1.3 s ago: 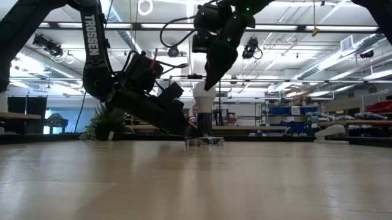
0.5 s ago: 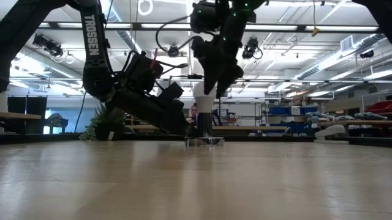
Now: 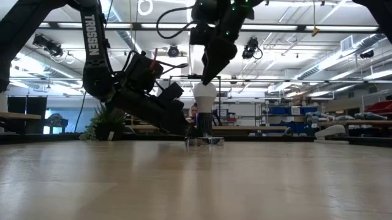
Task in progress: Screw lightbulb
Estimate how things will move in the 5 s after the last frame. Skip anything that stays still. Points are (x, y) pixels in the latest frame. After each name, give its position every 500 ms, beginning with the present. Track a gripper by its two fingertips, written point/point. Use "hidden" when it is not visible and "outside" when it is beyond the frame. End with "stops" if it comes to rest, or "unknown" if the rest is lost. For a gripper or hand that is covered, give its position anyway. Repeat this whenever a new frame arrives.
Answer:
robot's right gripper: (204, 83)/(201, 84) (202, 87)/(199, 89) (198, 87)/(209, 92) (196, 81)/(205, 86) (204, 80)/(201, 82) (206, 88)/(201, 89) (199, 86)/(210, 92) (196, 73)/(196, 76) (204, 89)/(199, 89) (200, 87)/(207, 92) (197, 75)/(201, 79)

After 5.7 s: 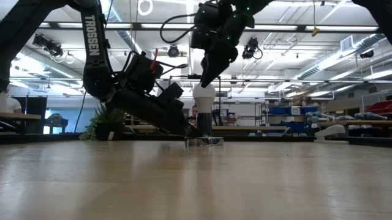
robot's left gripper: (197, 143)/(197, 143) (197, 143)/(197, 143) (197, 142)/(198, 142) (198, 140)/(198, 140) (198, 140)/(198, 140) (199, 139)/(199, 139) (199, 139)/(200, 139) (200, 139)/(200, 139) (200, 139)/(201, 138) (196, 130)/(196, 130) (197, 130)/(197, 130)
robot's right gripper: (202, 86)/(199, 88) (196, 85)/(208, 92) (186, 64)/(195, 72) (199, 53)/(199, 54) (201, 52)/(201, 52) (191, 54)/(191, 54) (205, 57)/(205, 57) (219, 70)/(219, 70) (228, 88)/(228, 88) (235, 98)/(235, 98) (232, 108)/(232, 108)

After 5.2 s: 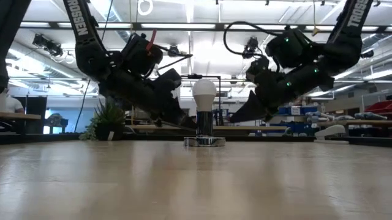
robot's left gripper: (197, 126)/(197, 126) (194, 92)/(195, 92) (190, 83)/(191, 83) (190, 85)/(190, 84) (188, 89)/(188, 89) (186, 88)/(191, 82) (193, 81)/(199, 72) (194, 81)/(200, 73) (199, 90)/(204, 84) stops
robot's right gripper: (230, 120)/(230, 120) (226, 114)/(226, 114) (224, 113)/(224, 114) (215, 122)/(215, 122) (213, 137)/(213, 137) stops

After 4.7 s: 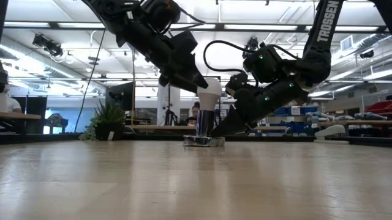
robot's left gripper: (198, 91)/(206, 86) (200, 88)/(207, 84) (200, 86)/(206, 81) (204, 89)/(211, 84) (195, 88)/(208, 84) (199, 85)/(210, 81) (197, 86)/(208, 82) (202, 83)/(212, 79) (215, 60)/(226, 52) (218, 51)/(229, 41) (218, 52)/(229, 42)

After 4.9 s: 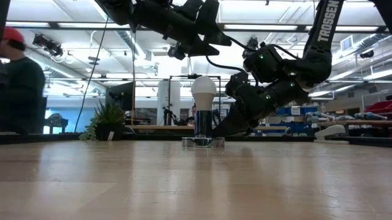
robot's left gripper: (218, 52)/(229, 42) (217, 53)/(229, 43) (217, 62)/(229, 50) (218, 62)/(229, 48) (218, 56)/(230, 43) (219, 55)/(230, 42) (218, 55)/(230, 42) (217, 64)/(224, 58) (192, 61)/(193, 60) (180, 92)/(180, 92) (180, 117)/(181, 117)

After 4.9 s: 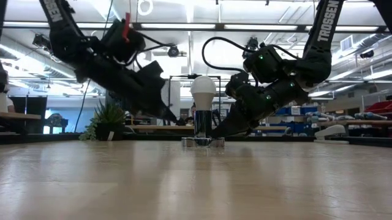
robot's left gripper: (174, 118)/(175, 118) (195, 130)/(195, 130) (193, 136)/(193, 136) stops
robot's right gripper: (213, 136)/(213, 136) (213, 135)/(213, 136) (212, 133)/(212, 133) (217, 88)/(219, 94) (205, 76)/(213, 90) (197, 84)/(207, 93) (200, 87)/(200, 90) (200, 84)/(205, 93) (199, 77)/(213, 91) (198, 75)/(212, 88) (196, 72)/(209, 83)

